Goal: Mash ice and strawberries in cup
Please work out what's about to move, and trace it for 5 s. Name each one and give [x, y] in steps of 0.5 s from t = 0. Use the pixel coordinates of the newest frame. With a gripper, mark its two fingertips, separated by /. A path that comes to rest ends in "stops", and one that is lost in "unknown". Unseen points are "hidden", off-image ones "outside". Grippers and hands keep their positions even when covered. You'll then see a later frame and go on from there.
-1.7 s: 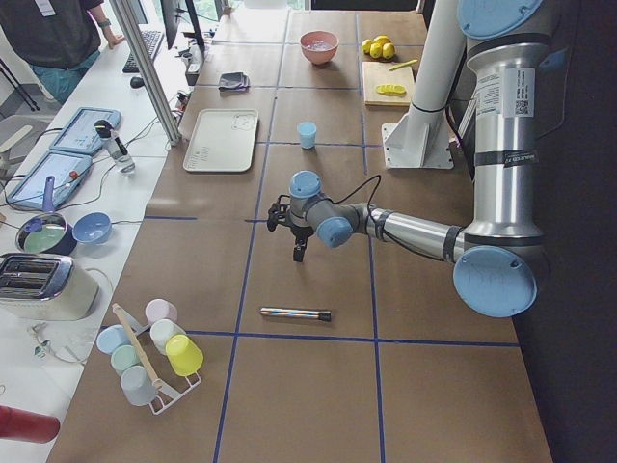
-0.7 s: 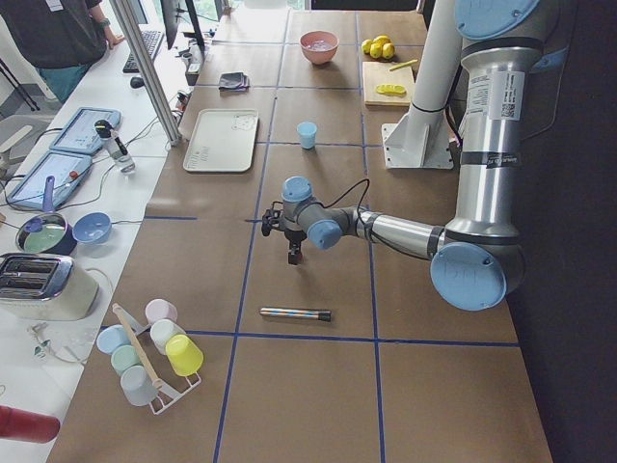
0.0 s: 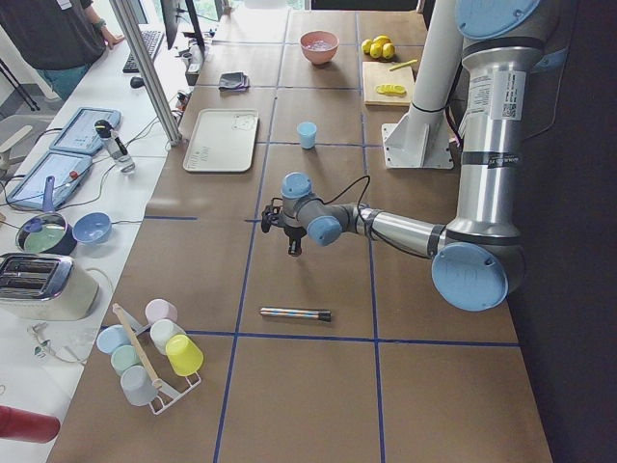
robot's left gripper: [296, 254]/[297, 247] [284, 218]/[286, 211] [276, 172]/[277, 166] [288, 138]/[288, 133] [300, 126]/[300, 121] [305, 129]/[303, 117] [308, 140]/[307, 125] [291, 175]/[296, 159] [265, 232]/[276, 211] [261, 288]/[272, 262] [260, 328]/[269, 300]

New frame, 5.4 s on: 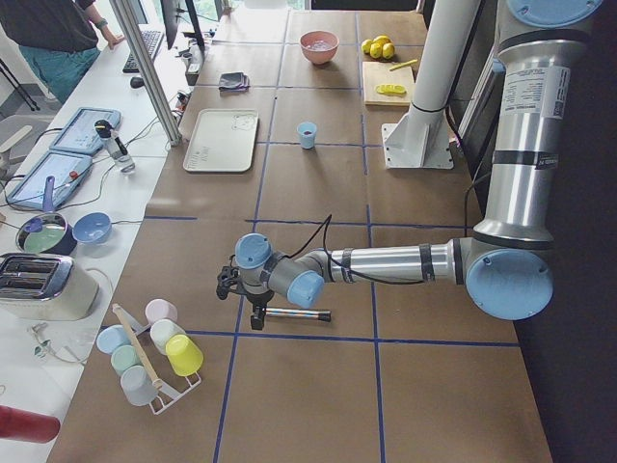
steel muddler with black tip: [295, 313] [295, 313] [295, 312] [296, 309] [277, 258] [255, 201] hidden hidden hidden hidden hidden
robot's left gripper: [263, 324]/[268, 296] [270, 324]/[276, 297] [274, 321]/[280, 296] [277, 312]/[279, 304] [260, 262]/[264, 255] [232, 174]/[238, 167] [244, 114]/[252, 109] [280, 78]/[287, 76] [289, 66]/[296, 63] [299, 74]/[306, 72] [296, 85]/[302, 82]

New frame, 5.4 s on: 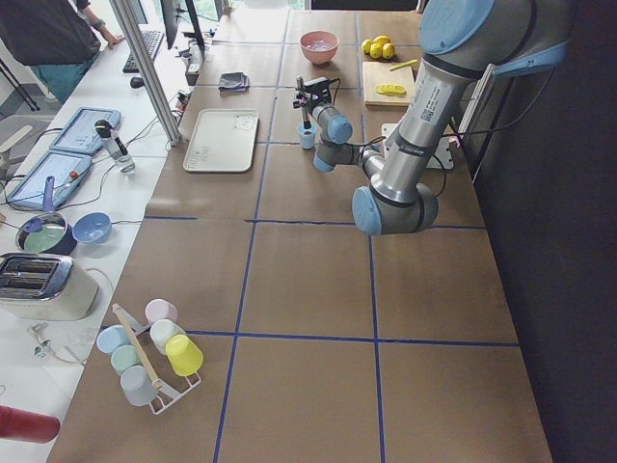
steel muddler with black tip: [304, 104] [304, 102] [304, 100] [302, 96] [298, 92] [291, 94] [280, 115] [269, 135] [261, 160] [262, 204] [279, 243]
robot's left gripper: [296, 88]/[303, 85] [296, 90]/[303, 88] [296, 90]/[303, 88] [298, 76]/[304, 73] [292, 71]/[298, 69] [281, 74]/[287, 72] [268, 85]/[274, 83] [250, 111]/[256, 109] [238, 152]/[244, 148] [238, 202]/[242, 198] [264, 251]/[267, 245]

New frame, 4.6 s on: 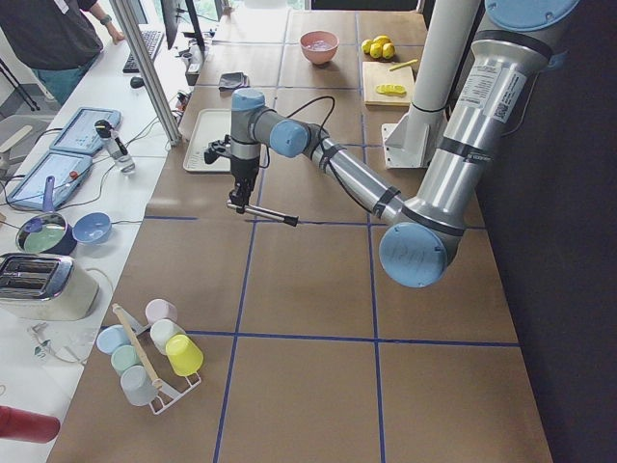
steel muddler with black tip: [262, 212] [283, 250] [297, 279] [297, 291] [298, 304] [297, 309] [296, 312] stops
robot's left gripper: [242, 214]/[245, 209] [268, 256]/[270, 250] [277, 288]/[280, 281] [278, 307]/[280, 299] [278, 310]/[280, 302] [276, 316]/[278, 308] [274, 320]/[278, 304] [262, 315]/[269, 289] [255, 328]/[266, 297] [268, 343]/[277, 308] [278, 343]/[285, 307]

